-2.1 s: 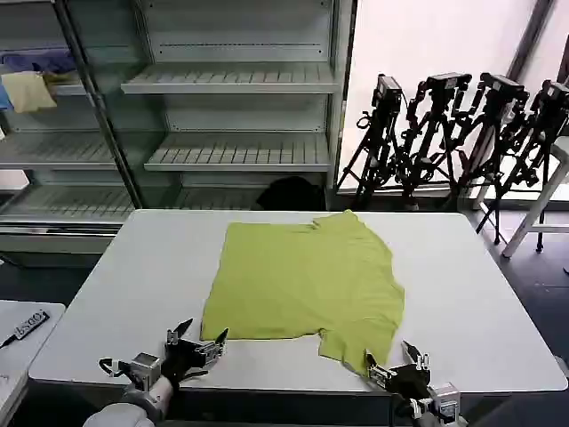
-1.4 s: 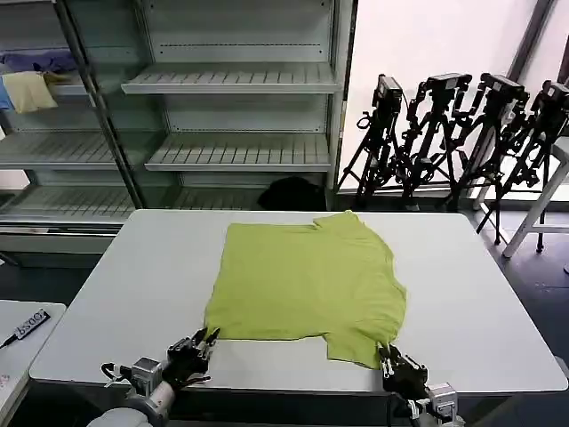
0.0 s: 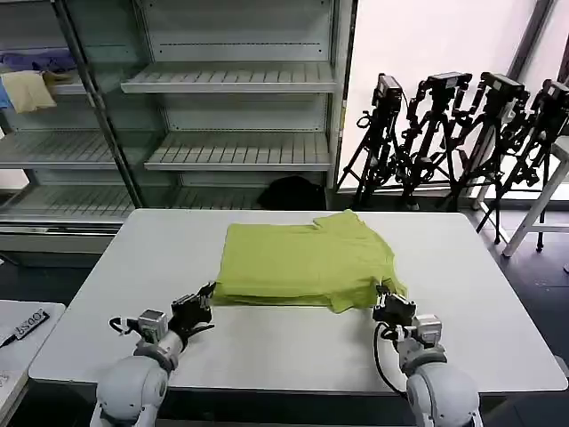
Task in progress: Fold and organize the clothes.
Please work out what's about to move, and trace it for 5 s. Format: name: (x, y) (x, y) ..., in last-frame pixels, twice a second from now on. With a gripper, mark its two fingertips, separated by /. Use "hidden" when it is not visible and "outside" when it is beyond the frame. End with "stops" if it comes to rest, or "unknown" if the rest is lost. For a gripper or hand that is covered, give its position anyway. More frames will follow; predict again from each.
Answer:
green T-shirt: (312, 264) (309, 261) (308, 258) (308, 259) (309, 259) (309, 260) (309, 261) (308, 261) (303, 267) (290, 285) (277, 301)
robot's left gripper: (215, 280)/(215, 280) (214, 275)/(214, 275) (202, 270)/(230, 277) (200, 267)/(229, 274) (203, 280)/(232, 287) (206, 286)/(227, 291) (219, 294)/(219, 294) (219, 295)/(219, 295) (209, 298)/(209, 298) (183, 311)/(183, 311) (160, 328)/(160, 328)
robot's right gripper: (371, 270)/(371, 270) (369, 258)/(369, 258) (356, 251)/(386, 247) (367, 255)/(396, 250) (382, 275)/(410, 272) (396, 284)/(399, 284) (397, 286)/(397, 286) (394, 287)/(394, 287) (390, 296)/(390, 296) (380, 320)/(380, 320) (374, 334)/(374, 334)

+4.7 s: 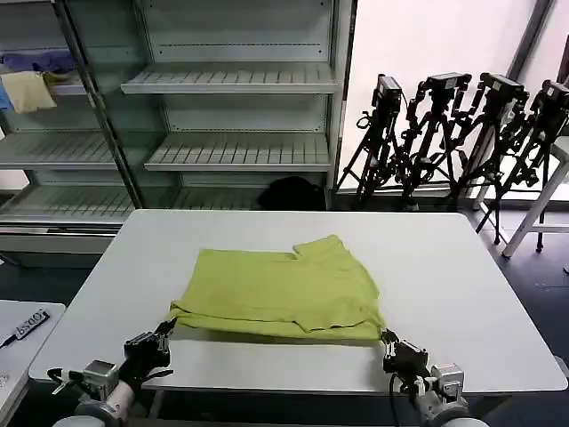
green T-shirt: (284, 293) (272, 306) (272, 310) (271, 314) (271, 314) (271, 314) (271, 314) (270, 313) (268, 312) stops
robot's left gripper: (173, 318)/(173, 318) (158, 336)/(159, 336) (133, 333)/(170, 337) (140, 299)/(176, 304) (166, 262)/(196, 269) (177, 256)/(204, 263) (177, 256)/(202, 262) (186, 259)/(200, 262) (193, 264)/(193, 264) (195, 263)/(195, 263) (189, 255)/(189, 255)
robot's right gripper: (378, 327)/(378, 327) (361, 341)/(384, 336) (366, 332)/(400, 326) (356, 291)/(388, 284) (333, 249)/(362, 243) (326, 244)/(352, 239) (319, 248)/(345, 243) (333, 250)/(333, 250) (332, 256)/(332, 256) (331, 252)/(331, 252) (330, 248)/(330, 248)

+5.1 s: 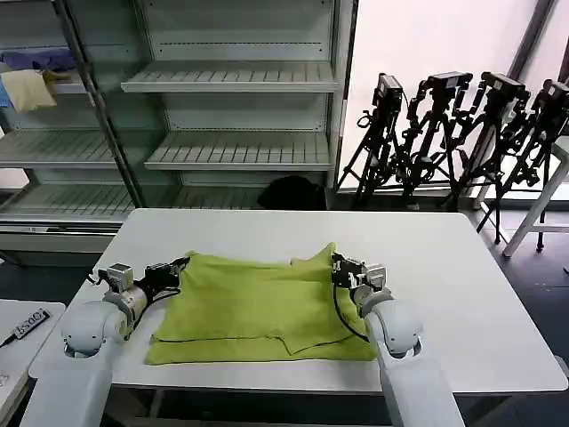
green T-shirt: (266, 309) (265, 317) (263, 325) (263, 329) (263, 329) (263, 329) (264, 329) (265, 329) (264, 329) (262, 328) (203, 318)
robot's left gripper: (189, 256)/(189, 256) (188, 272)/(188, 272) (182, 285)/(182, 285) (182, 299)/(182, 299) (167, 301)/(195, 312) (163, 289)/(193, 297) (151, 309)/(184, 311) (163, 321)/(180, 320) (179, 327)/(179, 327) (178, 317)/(178, 317) (113, 286)/(113, 286)
robot's right gripper: (330, 251)/(330, 251) (336, 270)/(336, 270) (341, 289)/(341, 289) (345, 301)/(345, 301) (332, 311)/(361, 301) (343, 309)/(374, 297) (360, 271)/(393, 265) (362, 261)/(396, 257) (363, 258)/(397, 255) (369, 260)/(403, 257) (375, 267)/(409, 263)

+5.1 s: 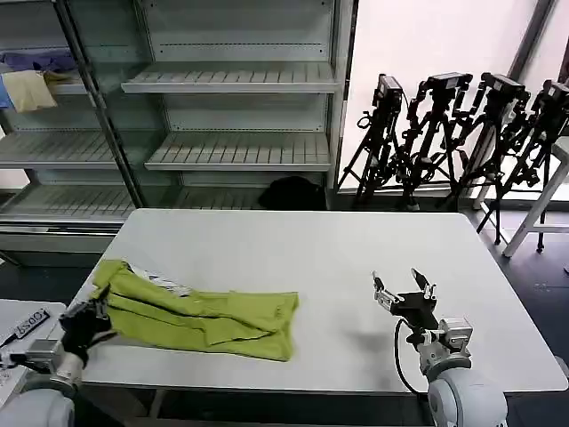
green T-shirt: (194, 317) (194, 315) (217, 317) (222, 321) stops
robot's left gripper: (104, 281)/(104, 281) (137, 273)/(137, 273) (212, 286)/(212, 286) (232, 292)/(256, 305) (248, 299)/(279, 313) (270, 312)/(300, 327) (275, 321)/(305, 336) (267, 294)/(298, 306) (172, 277)/(204, 281) (161, 299)/(192, 300) (176, 309)/(187, 308)
robot's right gripper: (376, 267)/(409, 264) (379, 273)/(412, 270) (376, 275)/(409, 272) (373, 275)/(406, 272) (372, 274)/(404, 270) (372, 275)/(404, 271) (370, 276)/(402, 271) (370, 275)/(403, 270) (363, 271)/(396, 265) (364, 274)/(397, 268) (364, 276)/(396, 271)

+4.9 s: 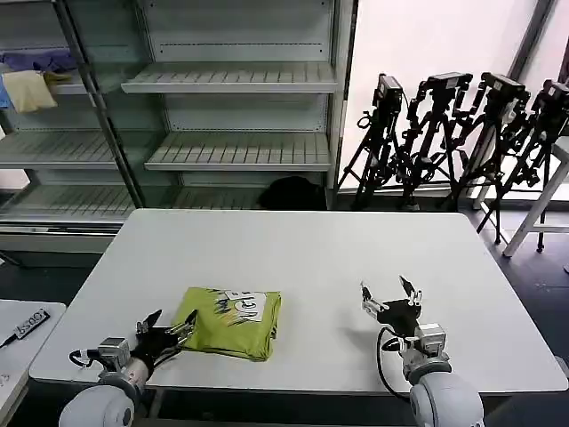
green T-shirt: (224, 322) (225, 323) (225, 322) (179, 306) (130, 288) (183, 295) (222, 298) (238, 301) (241, 302) stops
robot's left gripper: (171, 307)/(191, 307) (183, 312)/(184, 312) (188, 309)/(188, 309) (138, 286)/(138, 286) (84, 246)/(84, 246) (203, 272)/(203, 272) (257, 277)/(286, 294) (270, 270)/(300, 285) (215, 249)/(248, 259) (147, 276)/(182, 278) (122, 289)/(158, 287)
robot's right gripper: (364, 276)/(396, 271) (364, 275)/(397, 270) (366, 274)/(399, 269) (370, 276)/(403, 271) (375, 279)/(407, 275) (383, 289)/(415, 285) (373, 290)/(405, 286) (338, 285)/(368, 283) (293, 285)/(320, 287) (281, 291)/(282, 291) (284, 297)/(284, 297)

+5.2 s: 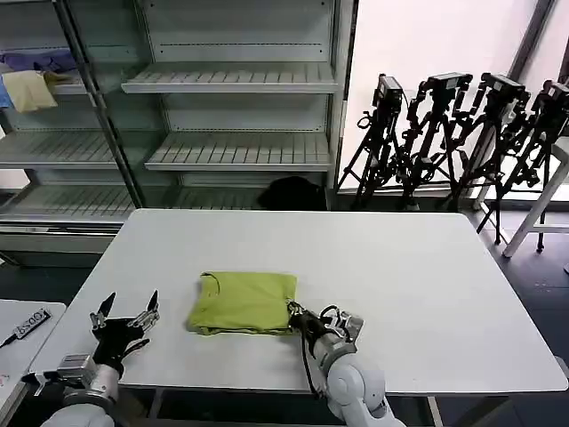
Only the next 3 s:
green T-shirt: (244, 302) (270, 304) (295, 305) stops
robot's left gripper: (119, 291)/(155, 289) (111, 293)/(148, 290) (115, 293)/(152, 290) (120, 290)/(156, 286) (129, 284)/(164, 282) (137, 278)/(172, 278) (135, 274)/(170, 275)
robot's right gripper: (287, 297)/(287, 297) (312, 295)/(312, 295) (333, 288)/(360, 293) (375, 285)/(406, 285) (412, 279)/(446, 275) (414, 281)/(448, 274) (409, 282)/(443, 275)

